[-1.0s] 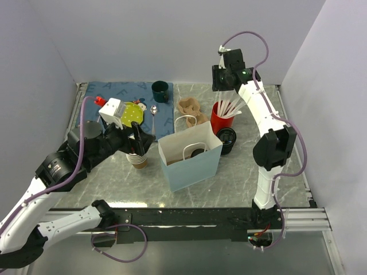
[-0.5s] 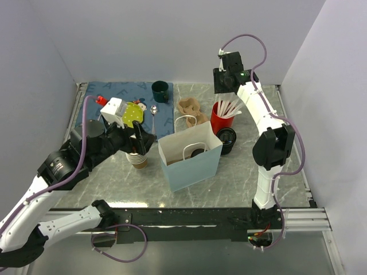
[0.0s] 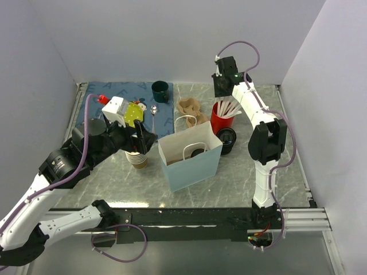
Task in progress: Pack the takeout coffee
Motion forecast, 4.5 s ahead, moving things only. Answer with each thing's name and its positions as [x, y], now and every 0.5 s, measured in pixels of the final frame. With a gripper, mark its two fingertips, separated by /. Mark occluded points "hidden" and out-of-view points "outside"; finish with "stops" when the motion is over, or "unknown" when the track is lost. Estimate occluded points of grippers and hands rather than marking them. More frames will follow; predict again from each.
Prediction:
white wrapped straw: [219, 110] [220, 105] [215, 91] [206, 92] [191, 114] [180, 114] [174, 122] [170, 148] [169, 154] [169, 154]
robot's left gripper: [136, 129]/[156, 135] [135, 129]/[155, 135] [134, 128]/[153, 134] [131, 129]/[151, 136] [129, 130]/[149, 137] [126, 132]/[146, 139] [126, 134]/[146, 140] [126, 132]/[146, 140] [128, 128]/[147, 136] [130, 126]/[147, 134]
robot's right gripper: [217, 95]/[220, 95] [220, 88]/[220, 88] [226, 60]/[226, 60] [204, 73]/[204, 73] [185, 98]/[185, 98] [173, 95]/[173, 95] [165, 103]/[165, 103] [158, 128]/[166, 116] [164, 128]/[185, 117] [206, 131]/[226, 132]

